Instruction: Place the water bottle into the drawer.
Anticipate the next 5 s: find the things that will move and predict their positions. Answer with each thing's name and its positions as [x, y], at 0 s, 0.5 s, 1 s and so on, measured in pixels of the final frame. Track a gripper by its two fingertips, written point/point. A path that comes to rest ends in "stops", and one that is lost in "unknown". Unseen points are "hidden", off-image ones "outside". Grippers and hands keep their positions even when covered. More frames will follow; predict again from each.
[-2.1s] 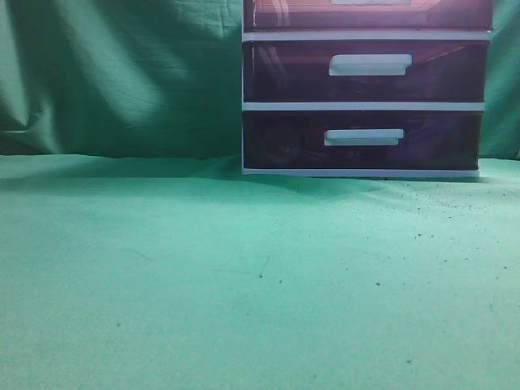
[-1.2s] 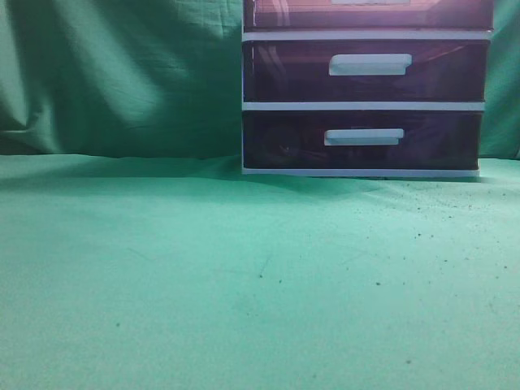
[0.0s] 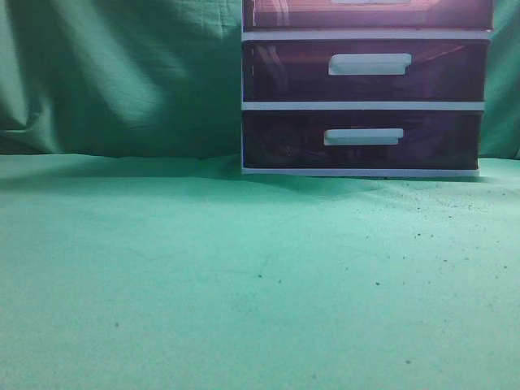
dark gripper: outside outside outside outside outside outside outside outside [375, 4]/[411, 24] [396, 9]/[422, 22] [416, 14]/[433, 19]

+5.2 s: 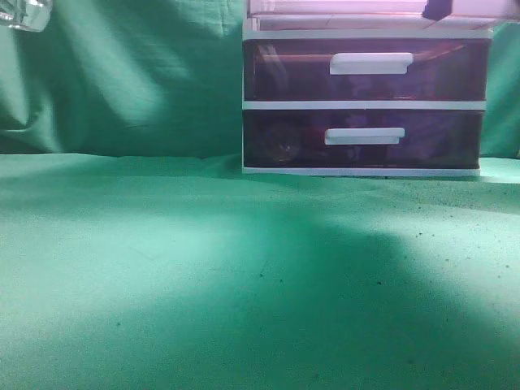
clear water bottle: [24, 11] [36, 6] hidden hidden [284, 8] [289, 11] [311, 9] [357, 8] [370, 9] [359, 13] [351, 16]
translucent purple drawer: [380, 7] [387, 6] [387, 6] [387, 6] [386, 7] [385, 10] [385, 10] [385, 10] [383, 9] [376, 10] [370, 11]
dark gripper: [424, 15]/[437, 19] outside outside outside outside [470, 6]/[487, 11] [469, 6]/[486, 11] [470, 6]/[487, 12] [447, 15]/[462, 19] [413, 26]/[426, 29] [381, 28]/[405, 35]

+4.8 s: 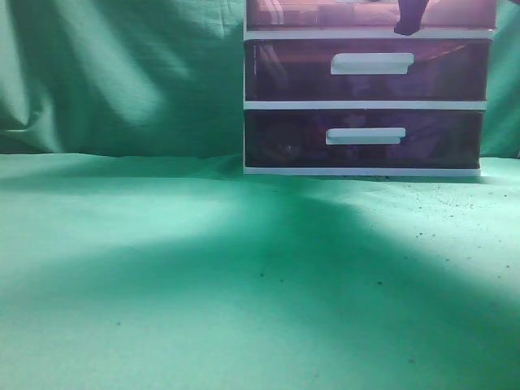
dark gripper: [396, 31]/[408, 33] [366, 25]/[402, 37] outside outside outside outside outside outside outside outside outside

